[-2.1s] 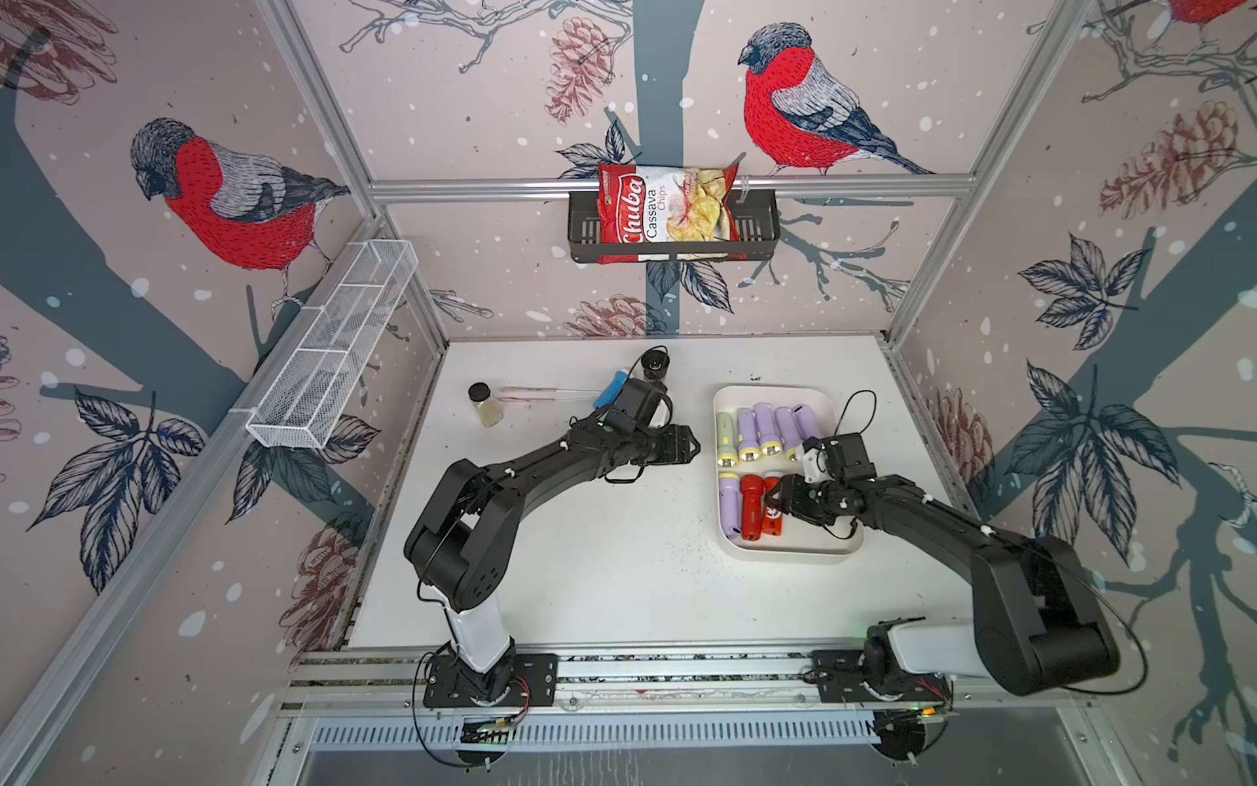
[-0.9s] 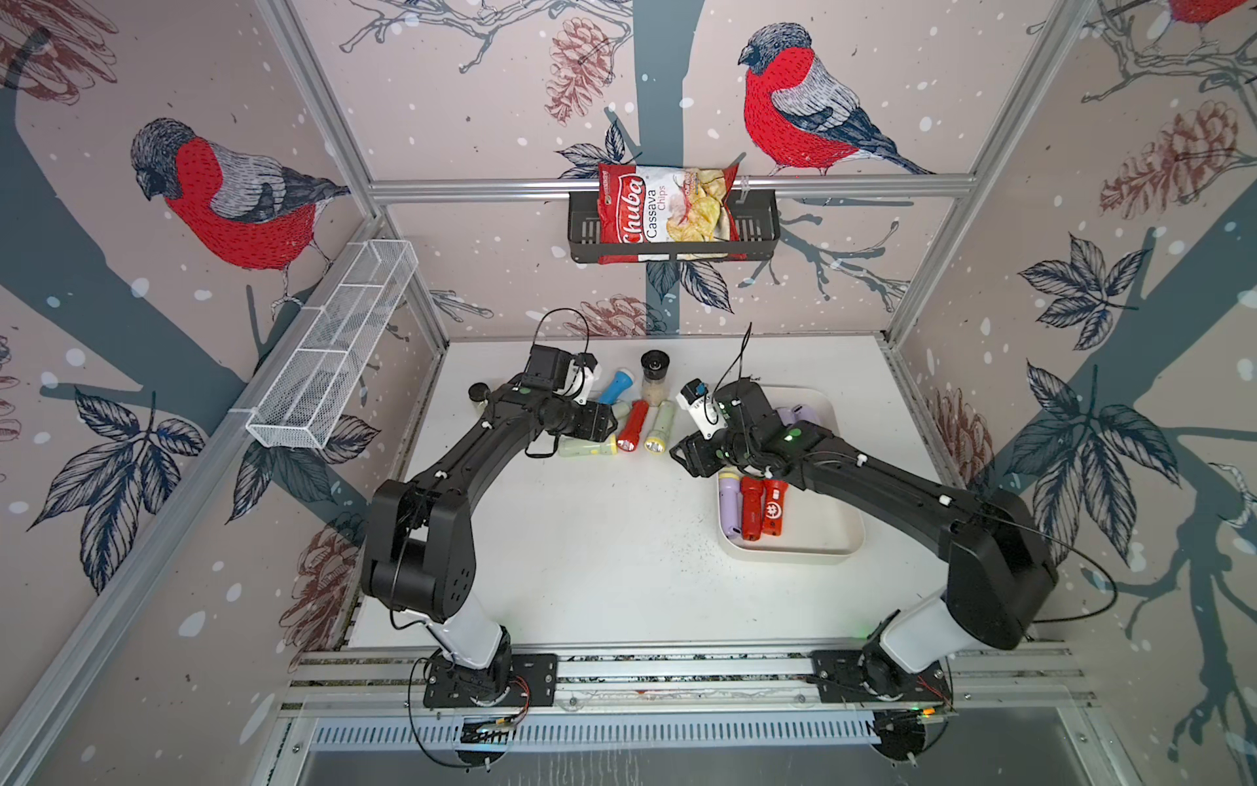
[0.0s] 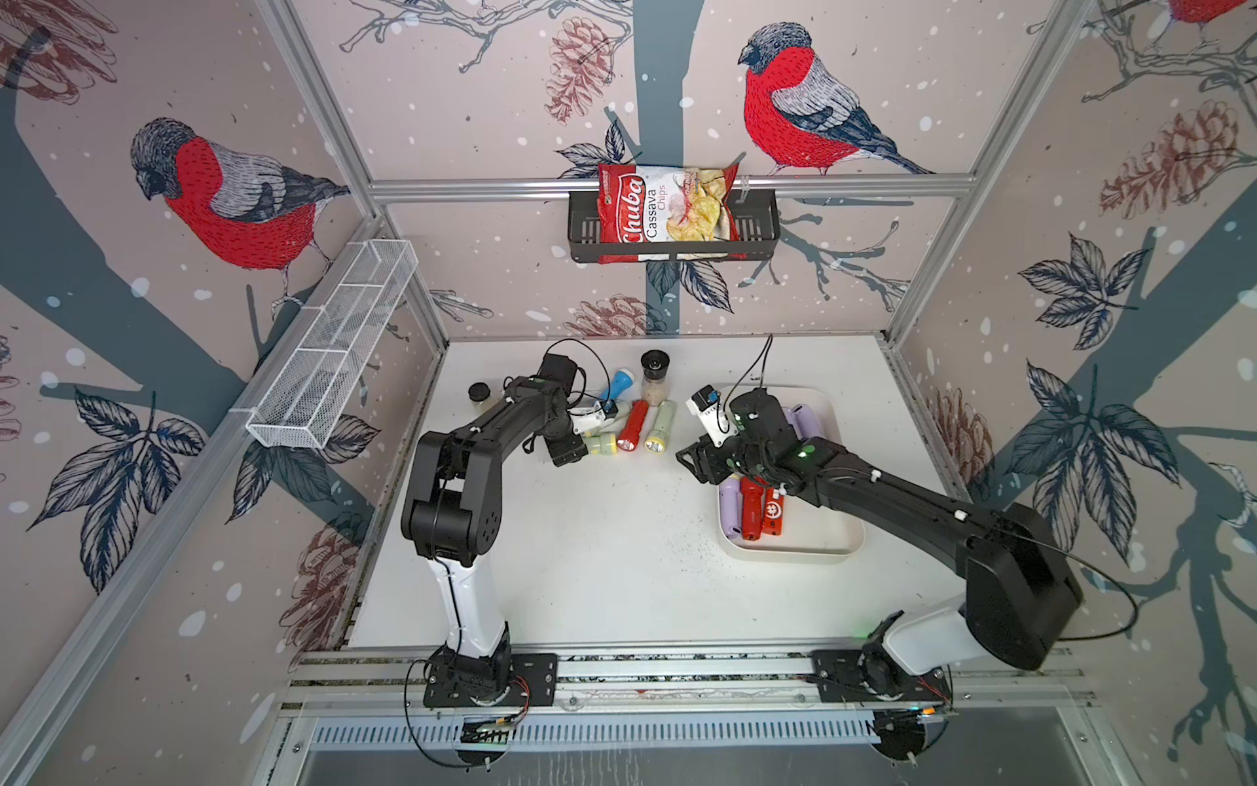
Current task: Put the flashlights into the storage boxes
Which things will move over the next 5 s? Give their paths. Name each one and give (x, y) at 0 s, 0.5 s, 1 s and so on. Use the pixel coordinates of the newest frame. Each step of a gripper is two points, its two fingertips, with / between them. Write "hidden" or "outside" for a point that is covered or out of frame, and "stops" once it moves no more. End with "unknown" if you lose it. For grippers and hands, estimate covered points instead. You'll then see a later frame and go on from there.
pale green flashlight: (587, 448) (587, 448) (607, 447) (627, 445) (645, 446) (655, 454) (651, 453) (652, 452) (657, 450) (708, 440) (763, 436)
robot's left gripper: (566, 431)/(577, 460) (565, 440)/(572, 462) (566, 450)/(572, 466) (586, 447)/(596, 462) (634, 468)/(647, 480) (645, 480)/(659, 490) (645, 478)/(660, 487) (649, 478)/(664, 486) (649, 475)/(664, 483) (647, 466)/(672, 480) (657, 456)/(691, 472)
robot's right gripper: (678, 457)/(699, 442) (680, 458)/(701, 443) (685, 459)/(707, 444) (688, 458)/(709, 445) (685, 455)/(706, 447) (682, 446)/(701, 442) (657, 449)/(676, 448) (639, 458)/(660, 457) (642, 455)/(658, 455) (667, 448)/(681, 449) (758, 439)/(772, 443)

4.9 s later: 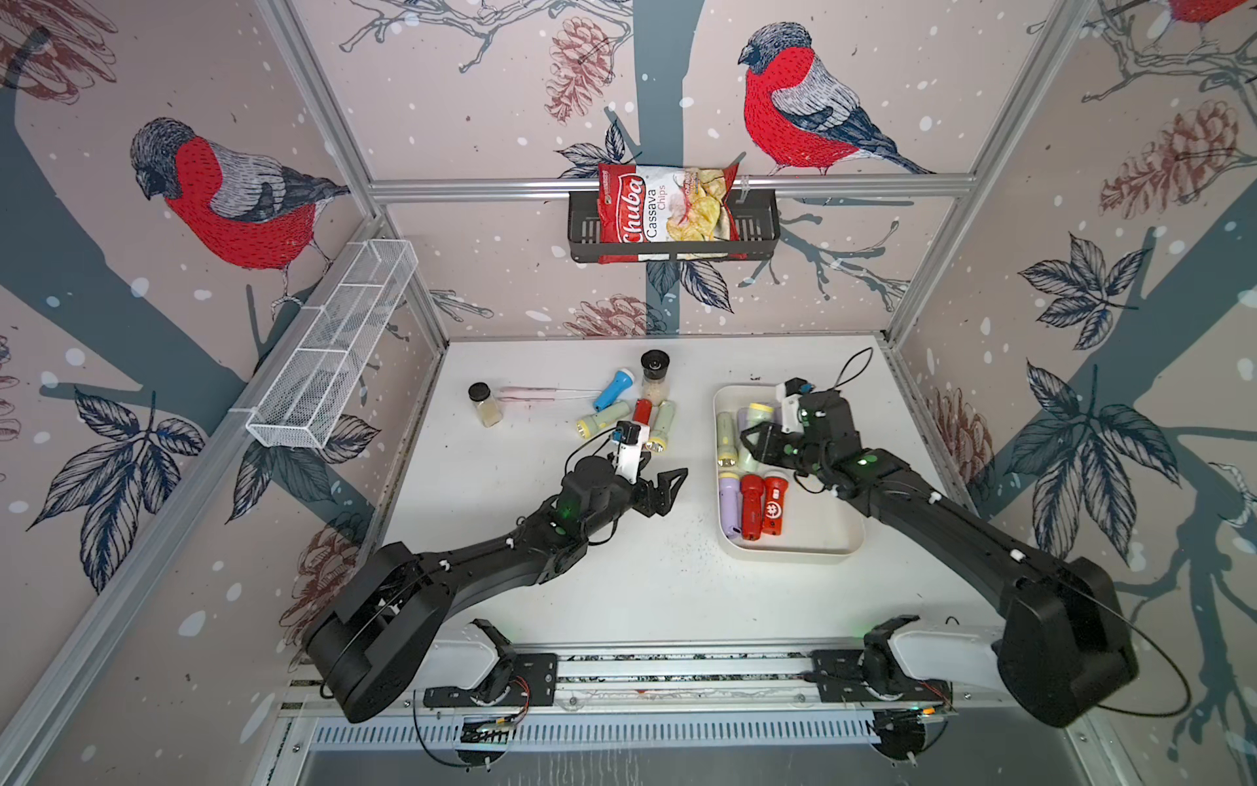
pale green flashlight: (758, 430) (783, 460) (803, 486) (799, 496) stops
robot's left gripper: (652, 456)/(686, 472) (667, 453)/(701, 470) (669, 452)/(703, 469) (670, 452)/(704, 469) (668, 451)/(702, 468) (648, 446)/(684, 455) (614, 454)/(650, 453) (581, 455)/(618, 450) (572, 458)/(608, 450) stops
robot's right gripper: (742, 436)/(756, 439) (779, 461)/(794, 465) (793, 482)/(809, 487) (784, 500)/(807, 508) (785, 489)/(809, 497) (750, 457)/(775, 458) (691, 451)/(714, 445) (669, 441)/(693, 434) (675, 433)/(699, 427) (655, 430)/(681, 425) (640, 424)/(667, 422)

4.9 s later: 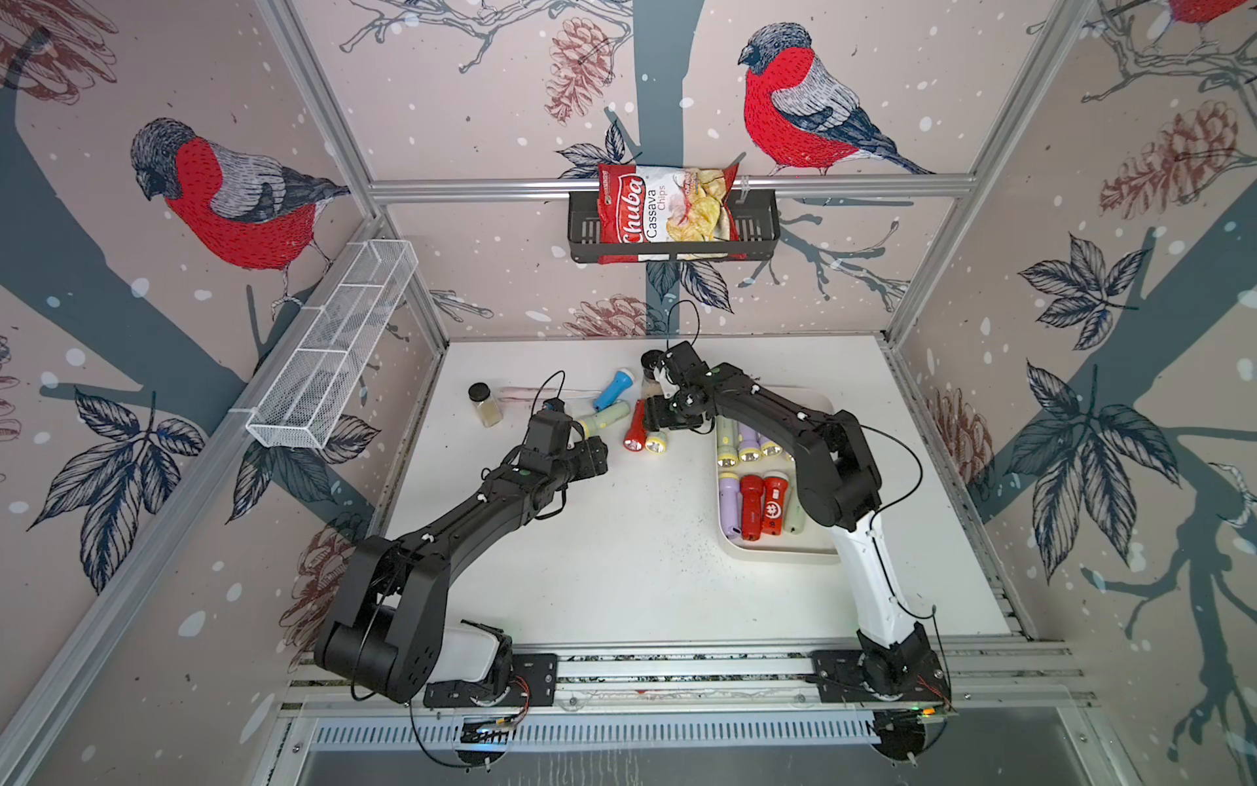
pale green flashlight: (658, 424) (661, 424) (657, 440) (650, 465) (644, 485) (646, 485) (646, 485) (648, 480) (650, 471) (641, 442) (636, 436)
robot's left gripper: (571, 457)/(605, 449) (570, 454)/(605, 446) (568, 453)/(602, 445) (565, 451)/(600, 445) (581, 439)/(615, 454) (621, 441)/(630, 476) (624, 464)/(623, 496) (629, 480)/(627, 500) (633, 481)/(638, 498) (633, 456)/(648, 463) (637, 455)/(651, 461)
robot's right gripper: (643, 424)/(669, 422) (645, 429)/(668, 427) (651, 453)/(670, 446) (646, 500)/(659, 483) (648, 475)/(667, 452) (683, 461)/(708, 444) (703, 463)/(728, 449) (710, 460)/(735, 447) (721, 442)/(747, 431) (683, 447)/(705, 438) (641, 446)/(662, 442)

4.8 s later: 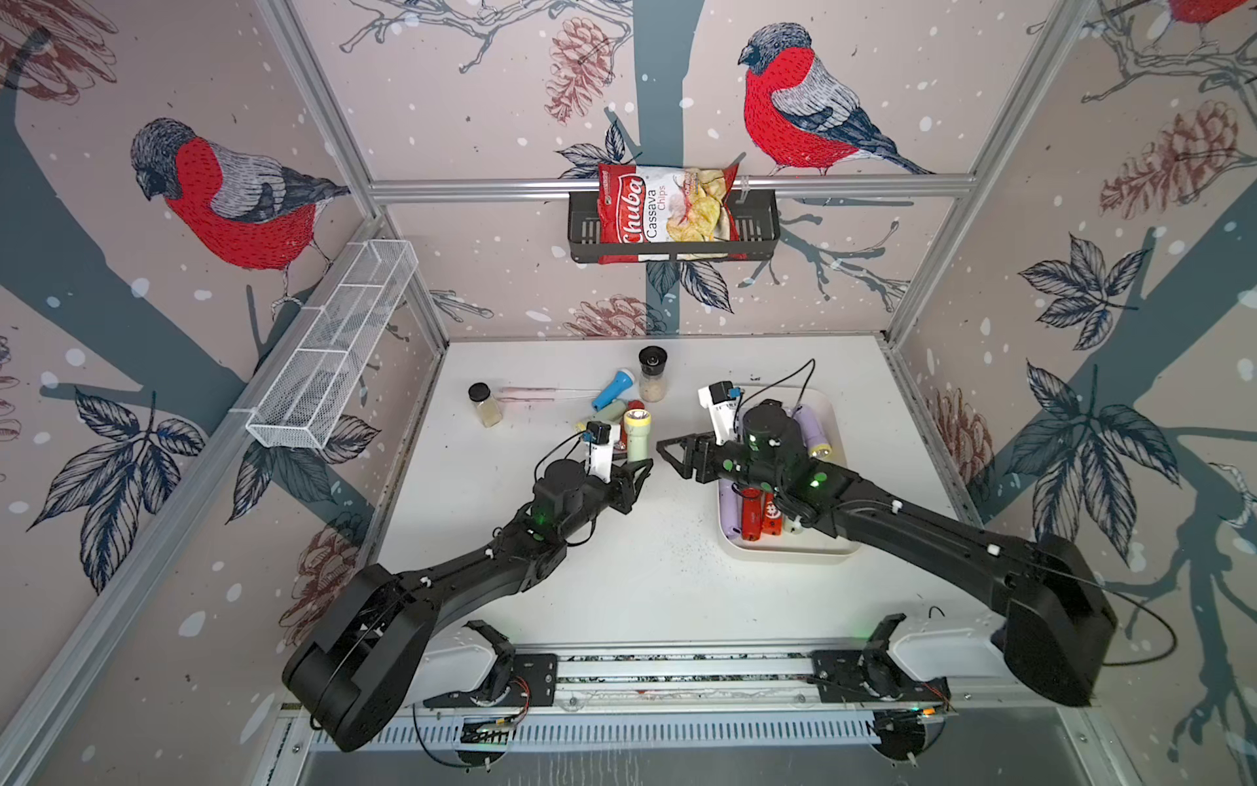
pale green flashlight: (636, 436) (636, 436) (643, 434) (724, 441) (807, 473) (818, 496) stops
robot's left gripper: (636, 455)/(651, 461) (637, 455)/(651, 461) (638, 456)/(652, 461) (639, 443)/(667, 457) (661, 443)/(690, 460) (662, 442)/(691, 459) (661, 441)/(690, 458) (645, 433)/(677, 447) (607, 411)/(638, 417) (627, 403)/(653, 413) (635, 399)/(657, 411)
robot's right gripper: (658, 445)/(679, 442) (625, 445)/(647, 442) (629, 444)/(643, 442) (711, 417)/(725, 418) (808, 476)/(824, 481) (810, 494)/(827, 499) (803, 492)/(825, 498) (795, 462)/(823, 468) (720, 446)/(746, 442) (720, 442)/(746, 437) (734, 437)/(761, 435)

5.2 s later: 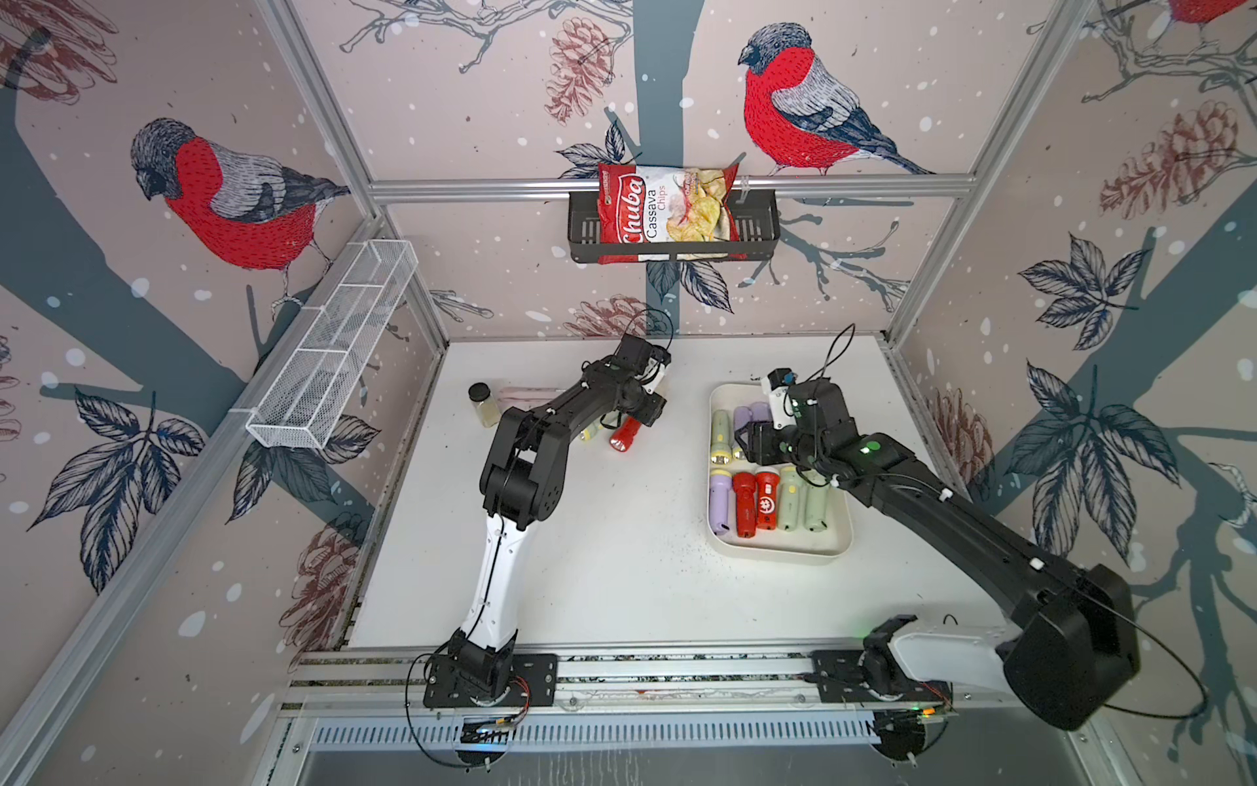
red flashlight: (628, 426) (654, 448) (662, 466) (650, 479) (646, 476) (646, 481) (637, 480) (635, 478) (636, 472) (673, 444) (721, 472)
robot's left gripper: (641, 404)/(660, 416) (651, 441)/(667, 456) (647, 466)/(657, 482) (634, 480)/(641, 503) (618, 448)/(636, 474) (568, 455)/(598, 462) (544, 459)/(577, 458) (542, 457)/(574, 457) (542, 455)/(575, 455) (585, 448)/(614, 452) (622, 449)/(650, 455)
robot's right gripper: (736, 435)/(763, 432) (736, 436)/(762, 434) (730, 438)/(756, 436) (717, 443)/(743, 438) (699, 453)/(722, 432) (665, 468)/(672, 435) (646, 481)/(644, 451) (651, 495)/(647, 468) (644, 483)/(643, 466) (681, 455)/(691, 442) (724, 482)/(738, 484)

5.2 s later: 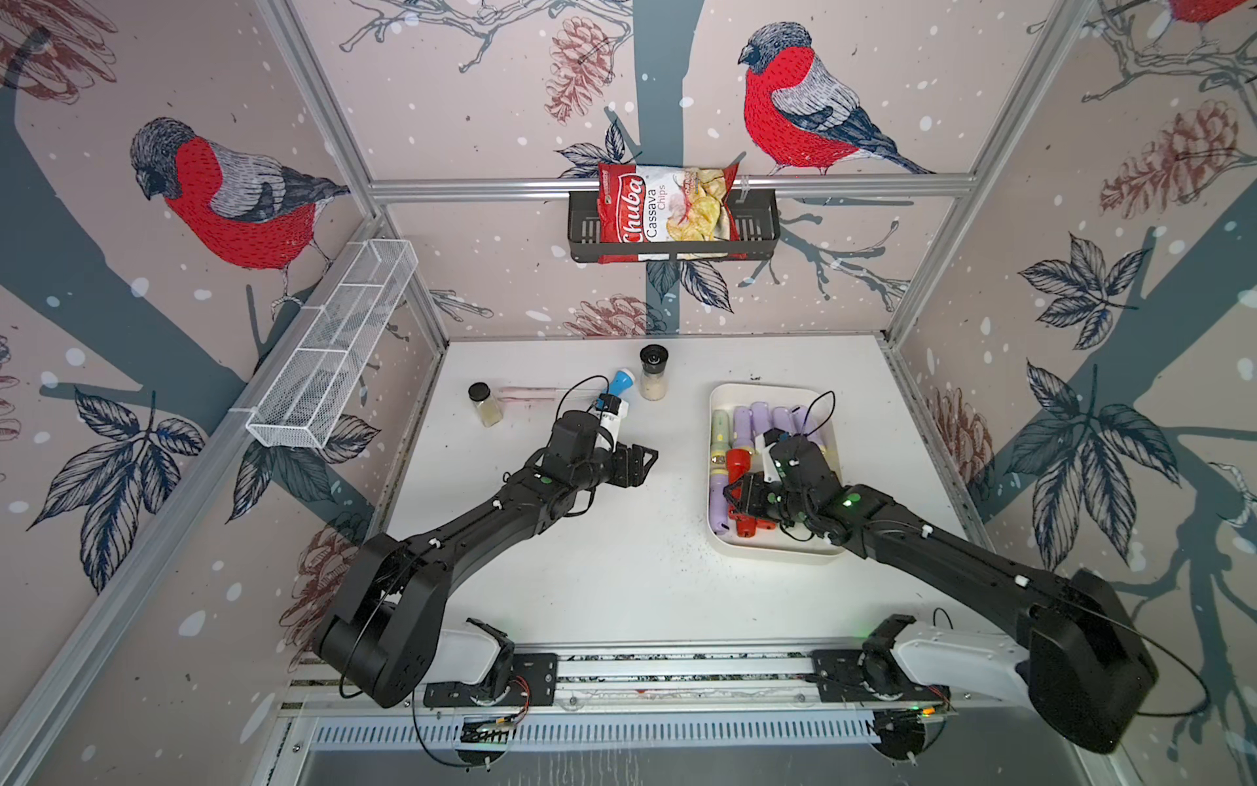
red flashlight: (740, 483) (738, 497) (738, 511) stops
pale green flashlight: (601, 417) (601, 417) (601, 417) (601, 417) (601, 417) (601, 417) (601, 417) (603, 424) (615, 447) (632, 477) (642, 495)
robot's left gripper: (628, 449)/(656, 455) (629, 449)/(658, 454) (628, 447)/(657, 453) (611, 441)/(644, 446) (567, 426)/(601, 428) (566, 404)/(597, 409) (586, 401)/(613, 409) (609, 415)/(628, 424) (618, 437)/(629, 447) (642, 489)/(644, 504) (650, 505)/(650, 525)
robot's right gripper: (725, 492)/(740, 495) (726, 503)/(743, 509) (726, 494)/(747, 501) (738, 463)/(760, 466) (725, 456)/(747, 455) (711, 451)/(733, 446) (703, 450)/(725, 444) (707, 450)/(730, 444) stops

